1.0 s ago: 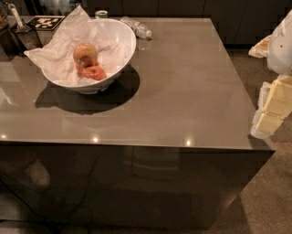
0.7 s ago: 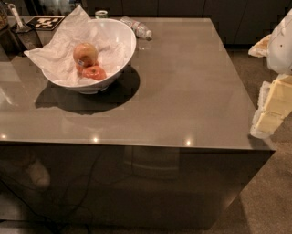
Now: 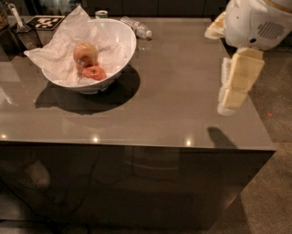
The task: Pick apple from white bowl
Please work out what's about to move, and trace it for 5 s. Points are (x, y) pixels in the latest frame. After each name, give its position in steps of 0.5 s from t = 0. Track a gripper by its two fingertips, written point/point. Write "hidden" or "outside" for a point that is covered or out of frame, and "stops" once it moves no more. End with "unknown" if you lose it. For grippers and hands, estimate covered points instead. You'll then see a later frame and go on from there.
robot gripper: (225, 112)/(224, 84) (201, 102)/(200, 76) (176, 93)/(176, 69) (158, 84)/(157, 60) (146, 77)/(146, 55) (135, 73)/(137, 51) (131, 70)/(133, 48) (124, 64)/(126, 43) (110, 52)/(113, 32) (103, 53)/(107, 35) (96, 56)/(100, 37)

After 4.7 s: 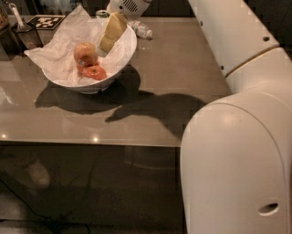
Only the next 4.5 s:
robot gripper: (101, 53)/(104, 35) (94, 57)/(98, 39) (88, 61)/(91, 42) (86, 64)/(90, 45) (85, 66)/(89, 47) (85, 69)/(87, 50) (83, 68)/(86, 51) (81, 65)/(85, 52) (81, 64)/(85, 52) (78, 62)/(82, 48)

